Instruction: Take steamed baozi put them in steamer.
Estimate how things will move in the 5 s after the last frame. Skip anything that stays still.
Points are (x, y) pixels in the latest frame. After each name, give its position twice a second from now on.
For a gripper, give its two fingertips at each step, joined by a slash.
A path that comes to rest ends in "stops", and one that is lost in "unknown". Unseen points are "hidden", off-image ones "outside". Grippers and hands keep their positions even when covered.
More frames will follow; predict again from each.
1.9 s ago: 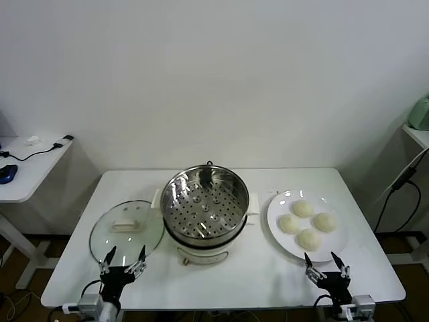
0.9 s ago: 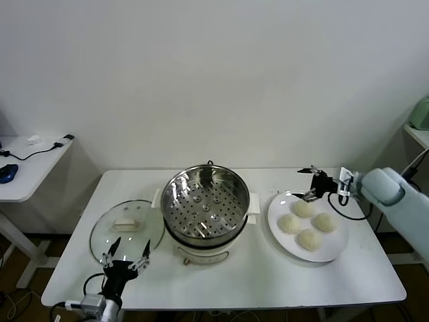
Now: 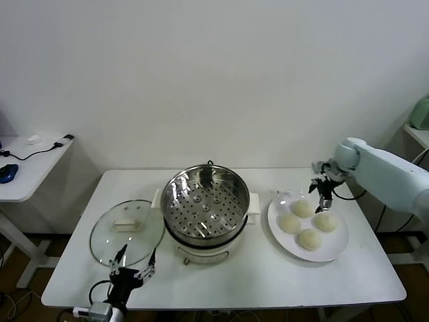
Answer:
white baozi: (303, 209) (303, 209) (302, 207) (261, 178) (226, 172) (212, 185) (208, 187) stops
robot's left gripper: (126, 246)/(154, 250) (130, 248)/(157, 252) (130, 249)/(158, 254) (132, 246)/(160, 251) (129, 243)/(158, 248) (125, 240)/(154, 244) (123, 238)/(152, 242) (125, 237)/(154, 241) (123, 237)/(152, 242) (122, 241)/(151, 246) (120, 242)/(150, 247)
robot's right gripper: (309, 195)/(313, 215) (304, 199)/(306, 218) (302, 193)/(305, 208) (253, 149)/(263, 165) (211, 176)/(230, 185) (203, 184)/(222, 189) (200, 184)/(222, 191) (225, 154)/(245, 170) (294, 180)/(303, 202) (297, 207)/(301, 229) (291, 214)/(293, 234)

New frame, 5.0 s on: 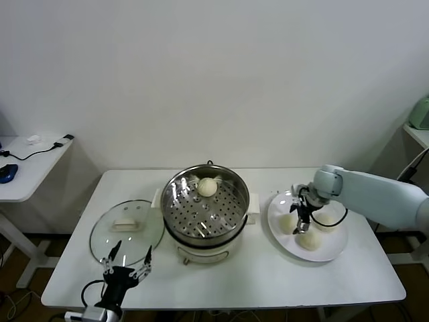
white baozi: (290, 223) (288, 220) (260, 184) (208, 188) (187, 201) (184, 205) stops
white baozi: (309, 240) (309, 240) (309, 240) (309, 240) (309, 240) (309, 240) (309, 240) (309, 240) (309, 240) (309, 239) (301, 220)
robot's right gripper: (291, 214)/(293, 234) (289, 207)/(291, 222) (253, 170)/(255, 187) (201, 185)/(202, 203) (188, 196)/(189, 213) (189, 188)/(191, 211) (261, 171)/(268, 195) (313, 210)/(320, 234) (316, 226)/(322, 250) (310, 230)/(314, 250) (304, 214)/(310, 232)

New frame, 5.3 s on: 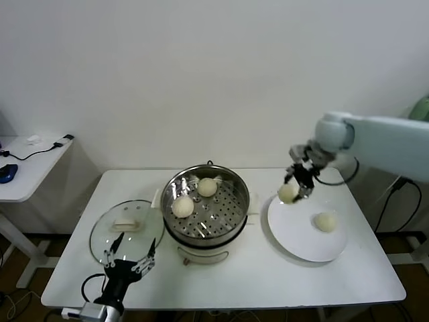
white baozi: (288, 193) (259, 204) (229, 214) (200, 225) stops
white baozi: (325, 222) (325, 222) (325, 222) (325, 222) (325, 222) (325, 222) (325, 222) (325, 222) (324, 218) (310, 199) (254, 170)
robot's left gripper: (123, 234)/(153, 240) (122, 237)/(153, 242) (118, 239)/(149, 244) (117, 239)/(149, 243) (117, 238)/(149, 242) (117, 238)/(149, 243) (118, 243)/(149, 247) (118, 246)/(149, 250) (118, 246)/(149, 250) (122, 243)/(153, 248) (125, 239)/(156, 245)
robot's right gripper: (277, 179)/(287, 197) (212, 195)/(233, 207) (196, 218)/(218, 223) (188, 223)/(213, 227) (206, 192)/(232, 201) (293, 169)/(309, 189) (329, 200)/(339, 222) (327, 210)/(333, 231) (326, 214)/(330, 230) (313, 190)/(317, 206) (249, 160)/(252, 178)

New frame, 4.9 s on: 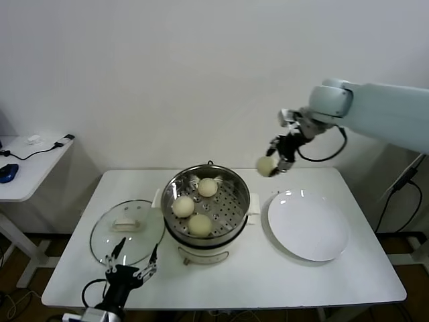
white baozi: (267, 166) (228, 185) (225, 200) (226, 205) stops
robot's left gripper: (124, 240)/(155, 245) (123, 238)/(154, 244) (125, 237)/(155, 243) (122, 236)/(153, 241) (119, 230)/(150, 234) (109, 220)/(141, 224) (107, 223)/(138, 228) (91, 217)/(119, 227) (104, 225)/(116, 238) (116, 219)/(123, 232) (121, 212)/(125, 226)
robot's right gripper: (262, 160)/(266, 177) (228, 183)/(231, 201) (229, 197)/(232, 214) (225, 191)/(230, 214) (222, 128)/(217, 152) (272, 113)/(253, 130) (320, 177)/(297, 183) (333, 234)/(308, 235) (335, 244)/(309, 242) (336, 245)/(310, 244) (339, 243)/(311, 241)

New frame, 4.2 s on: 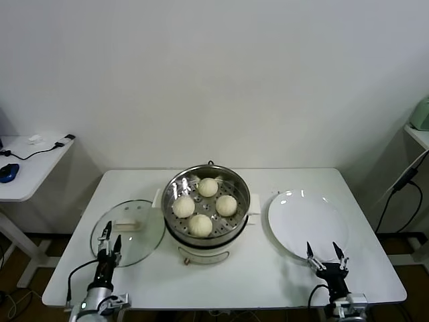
glass lid with white handle: (127, 233) (127, 233) (127, 233) (125, 231) (114, 222) (109, 206) (129, 191) (175, 194) (203, 197) (206, 200) (206, 201)
robot's left gripper: (109, 223)/(119, 237) (119, 217)/(124, 230) (121, 210)/(125, 223) (123, 214)/(125, 220) (120, 213)/(121, 215) (90, 186)/(91, 187) (119, 169)/(120, 170) (166, 172)/(167, 173) (201, 175)/(201, 177) (202, 178)/(202, 180) (202, 180)/(202, 182)
robot's right gripper: (335, 245)/(309, 243) (337, 244)/(310, 242) (339, 243)/(311, 241) (337, 242)/(309, 241) (337, 239)/(310, 238) (337, 234)/(309, 234) (332, 234)/(304, 236) (331, 237)/(303, 239) (333, 241)/(305, 242) (336, 239)/(307, 239) (336, 238)/(307, 238)

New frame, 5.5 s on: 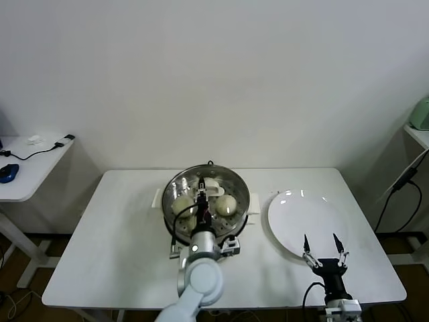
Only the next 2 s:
robot's left gripper: (201, 180)/(202, 184) (202, 177)/(206, 192) (177, 166)/(200, 183) (115, 199)/(144, 204) (105, 224)/(133, 225)

